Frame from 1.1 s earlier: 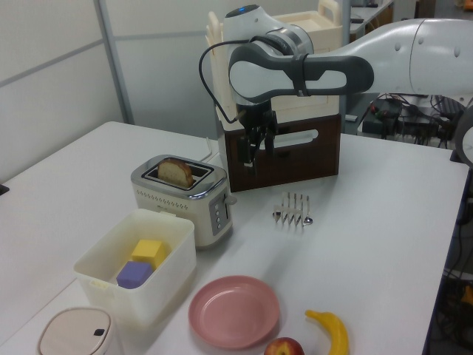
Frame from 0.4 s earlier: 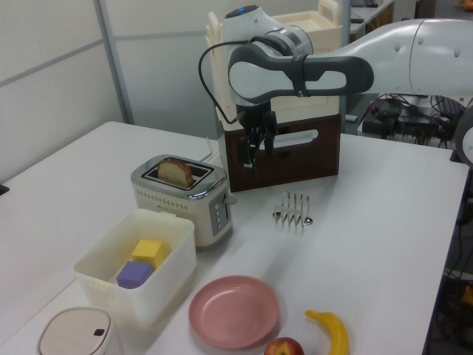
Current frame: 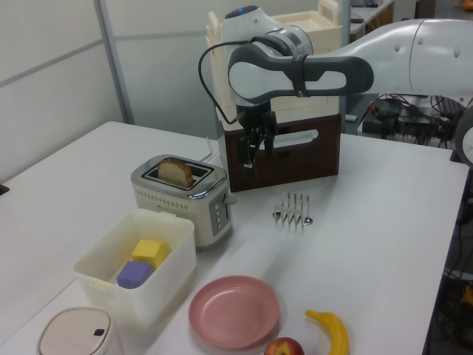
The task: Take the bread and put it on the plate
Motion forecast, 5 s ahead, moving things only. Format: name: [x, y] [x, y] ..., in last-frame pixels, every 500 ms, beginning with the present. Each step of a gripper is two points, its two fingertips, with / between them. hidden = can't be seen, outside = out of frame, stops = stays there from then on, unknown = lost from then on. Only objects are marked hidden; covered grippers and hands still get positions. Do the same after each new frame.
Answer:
slice of bread: [178, 186] [178, 186] [178, 186] [178, 186] [178, 186] [178, 186] [176, 186] [172, 182] [167, 161] [173, 140] [212, 155]
gripper: [269, 155]/[252, 174] [268, 154]/[248, 172] [244, 151]/[222, 166] [218, 154]/[192, 164] [194, 163]/[167, 173] [188, 168]/[161, 177] [181, 174]/[165, 179] [174, 169]/[170, 170] [169, 146]/[166, 147] [174, 121]/[171, 122] [211, 134]/[208, 136]

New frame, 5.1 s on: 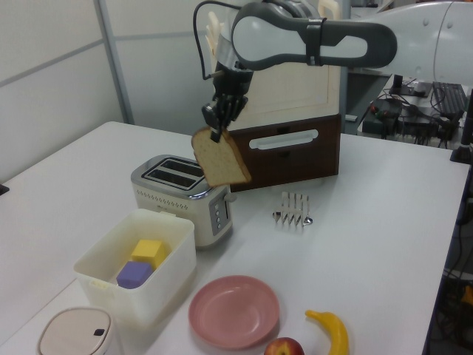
slice of bread: [220, 158] [233, 171] [244, 177] [256, 198] [245, 234] [227, 259] [222, 275] [218, 296] [212, 317] stops
gripper: [218, 139]/[215, 140] [229, 153]/[227, 154] [240, 153]/[238, 155] [253, 173]/[252, 175] [239, 215]/[237, 218] [216, 243]/[214, 246] [210, 257]/[208, 261] [215, 249]/[206, 274] [215, 232]/[205, 258] [236, 185]/[223, 207] [268, 149]/[251, 167]

